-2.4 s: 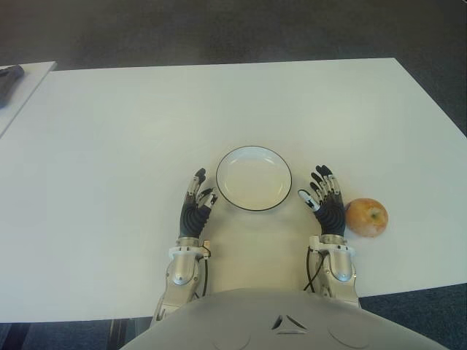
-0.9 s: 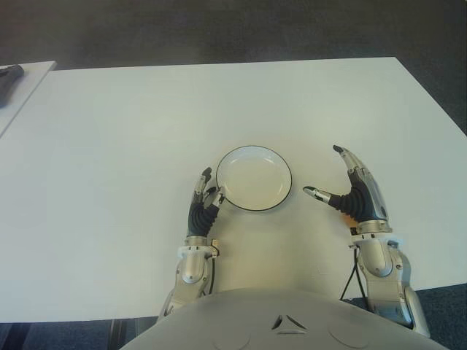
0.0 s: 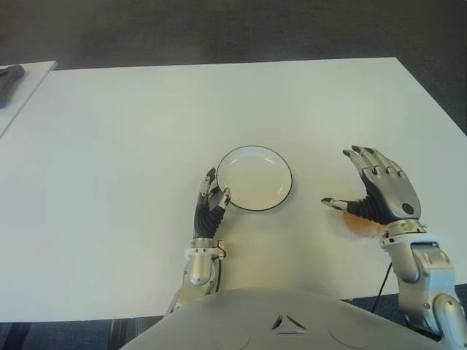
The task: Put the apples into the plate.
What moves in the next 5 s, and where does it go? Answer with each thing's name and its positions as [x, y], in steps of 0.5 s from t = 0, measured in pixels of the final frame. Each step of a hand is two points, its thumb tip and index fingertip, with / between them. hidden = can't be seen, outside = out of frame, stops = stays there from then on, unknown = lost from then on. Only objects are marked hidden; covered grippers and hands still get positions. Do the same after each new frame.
left robot hand: [228, 190]/[214, 169] [228, 190]/[214, 169] [228, 190]/[214, 170] [228, 189]/[215, 170] [227, 188]/[215, 169] [225, 187]/[215, 169] [224, 186]/[214, 168] [223, 185]/[213, 167] [221, 184]/[212, 167] [218, 185]/[209, 167] [216, 185]/[207, 167]
right robot hand: [322, 200]/[344, 152] [336, 211]/[356, 162] [350, 222]/[369, 172] [353, 227]/[372, 178] [349, 229]/[368, 182] [346, 230]/[365, 185] [344, 231]/[364, 188] [343, 231]/[364, 189] [341, 231]/[363, 189] [341, 229]/[365, 188] [339, 226]/[367, 186]

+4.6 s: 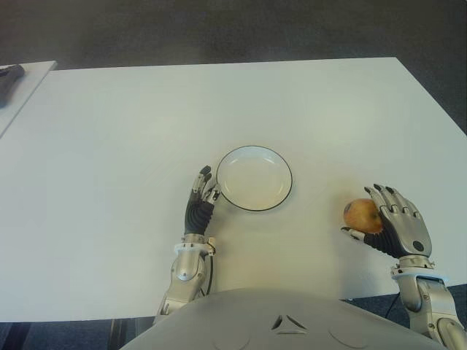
red-yellow apple: [366, 217] [365, 217] [365, 216] [366, 215] [366, 215] [365, 215] [364, 215] [362, 214] [359, 211] stops
left robot hand: [217, 185]/[208, 167] [216, 185]/[207, 167] [212, 186]/[203, 169] [210, 187]/[201, 170] [209, 188]/[201, 171] [208, 188]/[201, 172] stops
right robot hand: [341, 229]/[365, 188] [338, 225]/[368, 185] [337, 222]/[370, 183] [337, 219]/[372, 182] [338, 218]/[373, 182] [335, 219]/[368, 185] [334, 219]/[362, 191] [333, 221]/[359, 195] [330, 216]/[357, 192] stops

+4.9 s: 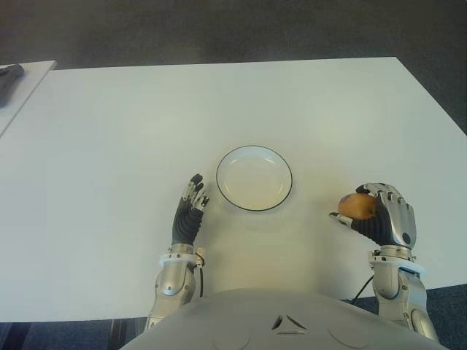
red-yellow apple: [359, 209] [359, 209] [361, 189] [352, 179] [333, 170] [313, 168] [292, 168] [278, 168] [266, 171] [263, 173] [263, 174]
right robot hand: [330, 214]/[357, 190] [330, 214]/[357, 190] [331, 195]/[359, 171] [322, 188]/[349, 162] [305, 180]/[328, 153] [285, 180]/[306, 152] [267, 182]/[284, 152] [255, 184]/[268, 153] [245, 187]/[256, 155] [243, 189]/[251, 154] [243, 190]/[249, 153]

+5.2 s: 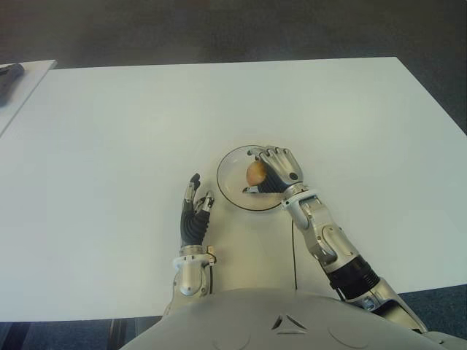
left robot hand: [211, 192]/[198, 175] [212, 190]/[198, 174] [212, 190]/[198, 174] [212, 190]/[198, 174] [213, 191]/[200, 174] [214, 191]/[201, 174] [214, 191]/[202, 174] [211, 191]/[200, 174] [210, 190]/[200, 174] [205, 190]/[194, 173] [199, 188]/[189, 171]
right robot hand: [243, 191]/[248, 152] [240, 189]/[247, 145] [241, 188]/[250, 147] [250, 184]/[262, 147] [267, 180]/[282, 145] [284, 177]/[302, 143] [297, 178]/[318, 147] [304, 186]/[328, 163] [306, 186]/[331, 164] [301, 182]/[325, 160] [291, 180]/[317, 157]

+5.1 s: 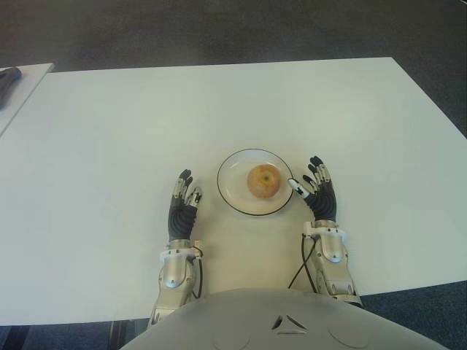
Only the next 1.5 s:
left robot hand: [198, 188]/[188, 171] [203, 197]/[190, 178] [204, 202]/[191, 182] [201, 203]/[186, 183]

